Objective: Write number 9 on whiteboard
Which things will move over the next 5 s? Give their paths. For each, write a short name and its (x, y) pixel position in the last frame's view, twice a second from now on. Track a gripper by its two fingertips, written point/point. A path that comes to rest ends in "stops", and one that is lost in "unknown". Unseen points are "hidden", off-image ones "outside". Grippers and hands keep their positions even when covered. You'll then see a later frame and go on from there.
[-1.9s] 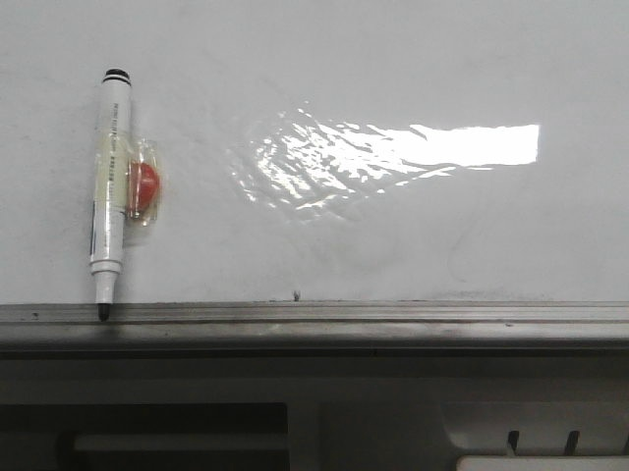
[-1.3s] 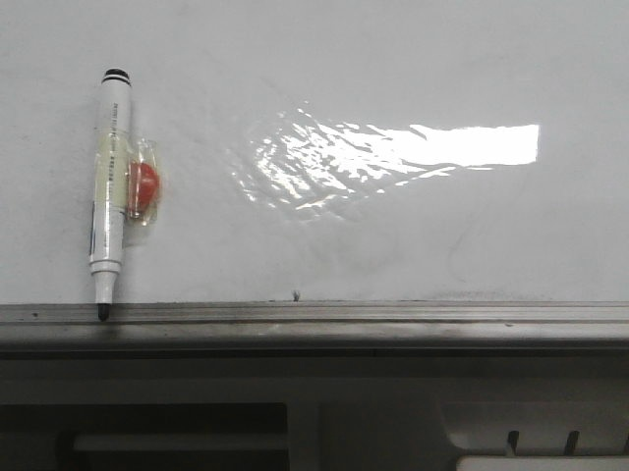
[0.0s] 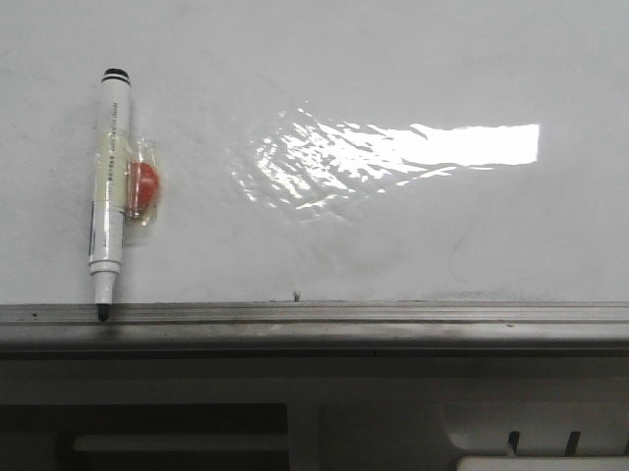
white marker with taped red magnet: (115, 191) (115, 191) (115, 191) (115, 191) (115, 191) (115, 191) (114, 191) (130, 186) (161, 120) (201, 120) (231, 105)
left gripper: outside outside outside outside (5, 130)/(0, 137) (79, 186)/(68, 188) (134, 232)/(116, 227) (143, 239)/(120, 229) (160, 204)/(134, 184) (193, 212)/(167, 179) (189, 187)/(164, 151)

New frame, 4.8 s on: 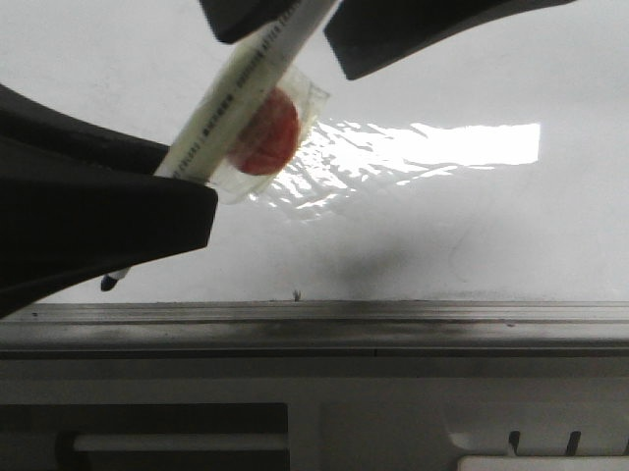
white marker with taped red magnet: (225, 120) (241, 81) (257, 43) (265, 14) (239, 25) (294, 49) (265, 84) (179, 125) (175, 120) (135, 148) (95, 177)
left gripper: (212, 217)/(187, 176) (152, 141)/(129, 113) (92, 65)/(71, 50) (43, 4)/(25, 0) (44, 5)/(26, 0) (44, 4)/(25, 0) (96, 77)/(74, 60) (183, 201)/(158, 160) (191, 185)/(159, 153) (156, 196)/(123, 178) (121, 207)/(86, 203)
right gripper: (222, 32)/(340, 61) outside outside outside outside outside outside (149, 63)/(218, 69) (148, 53)/(217, 59) (124, 57)/(230, 76) (99, 61)/(242, 93)

